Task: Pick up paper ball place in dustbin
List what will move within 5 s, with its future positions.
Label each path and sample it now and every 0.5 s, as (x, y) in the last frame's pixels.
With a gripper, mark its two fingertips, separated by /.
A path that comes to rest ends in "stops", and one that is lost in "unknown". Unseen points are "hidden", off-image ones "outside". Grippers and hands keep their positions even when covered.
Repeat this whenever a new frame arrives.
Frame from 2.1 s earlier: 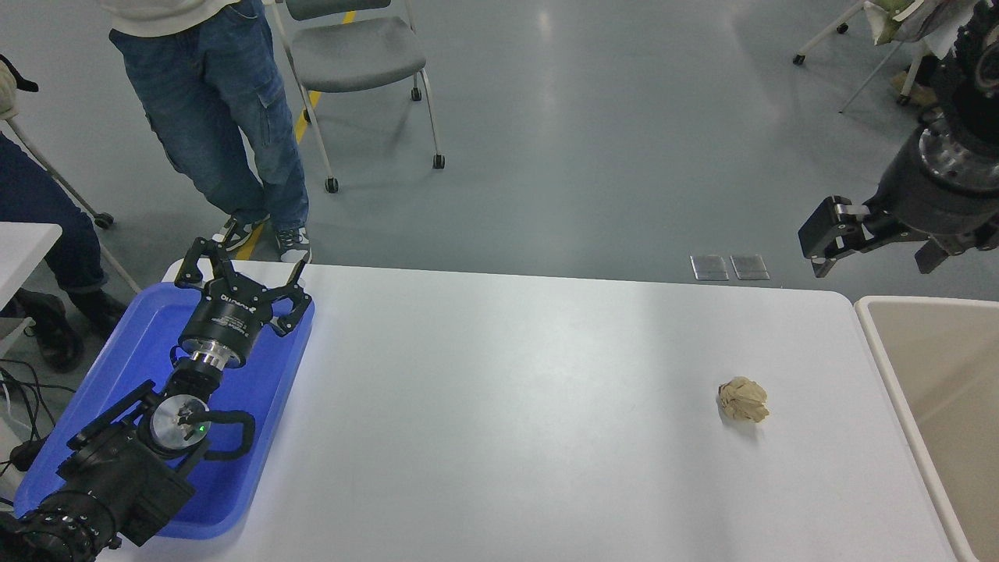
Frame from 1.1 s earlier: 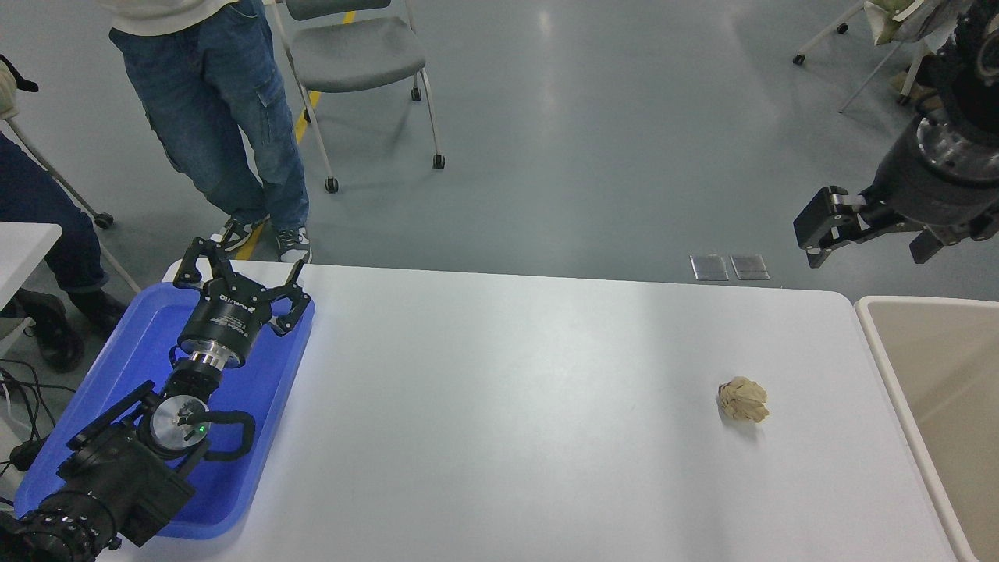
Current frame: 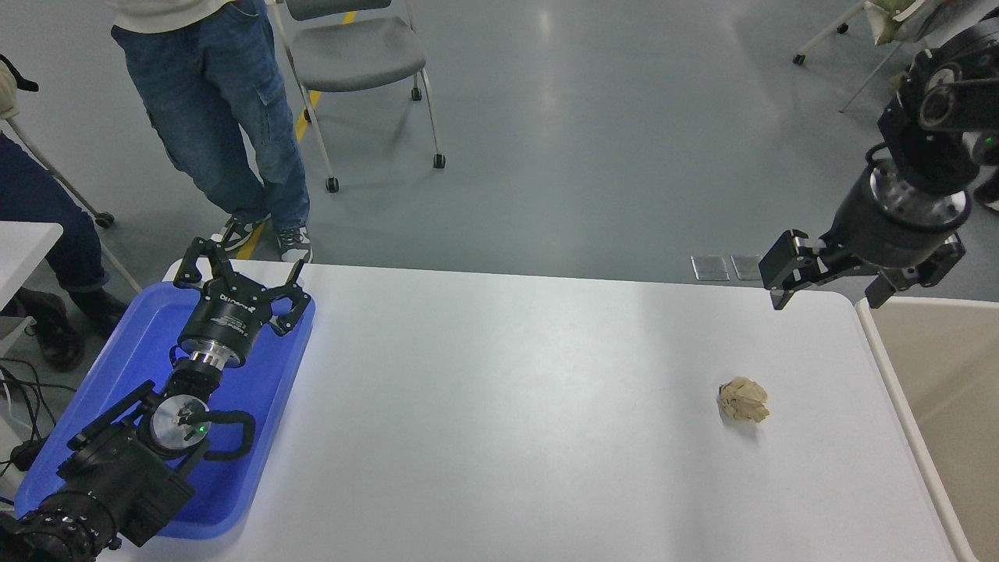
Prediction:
crumpled brown paper ball: (743, 400) (743, 400) (743, 400) (743, 400) (743, 400) (743, 400) (744, 405) (759, 412) (789, 409) (825, 357) (864, 282)
robot's right gripper: (785, 294)/(875, 293) (754, 328)/(830, 335) (732, 356)/(799, 361) (719, 377)/(782, 383) (729, 383)/(792, 392) (728, 389)/(781, 398) (737, 404)/(737, 404) (751, 408)/(751, 408) (776, 419)/(776, 419) (814, 361)/(814, 361) (853, 272)/(853, 272)

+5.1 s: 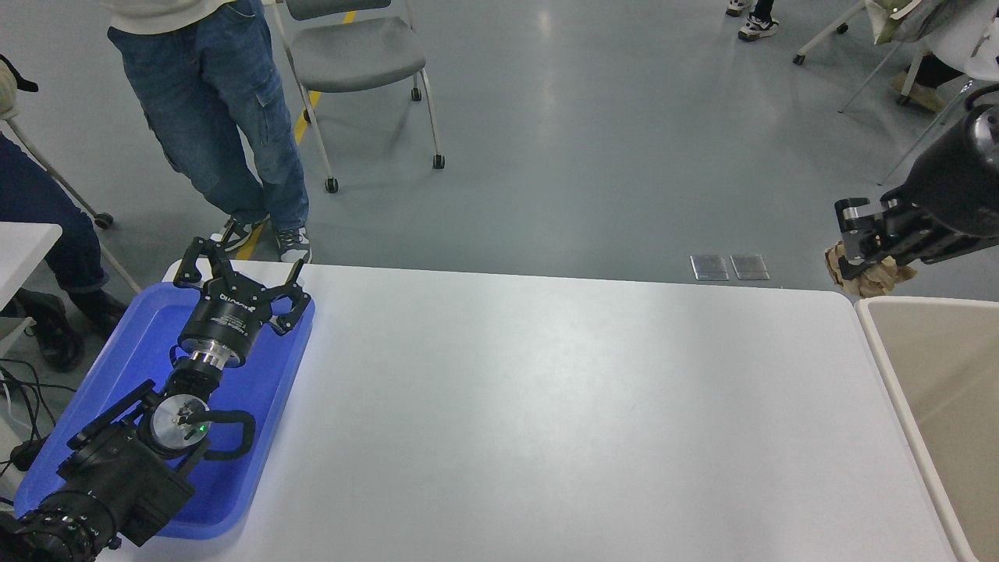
crumpled brown paper ball: (869, 270) (947, 270) hidden hidden hidden hidden hidden (969, 451) hidden hidden hidden
robot's right gripper: (856, 268)/(856, 268) (927, 268)/(927, 268) outside outside outside outside outside outside outside (966, 326)/(978, 390) (918, 240)/(888, 299)

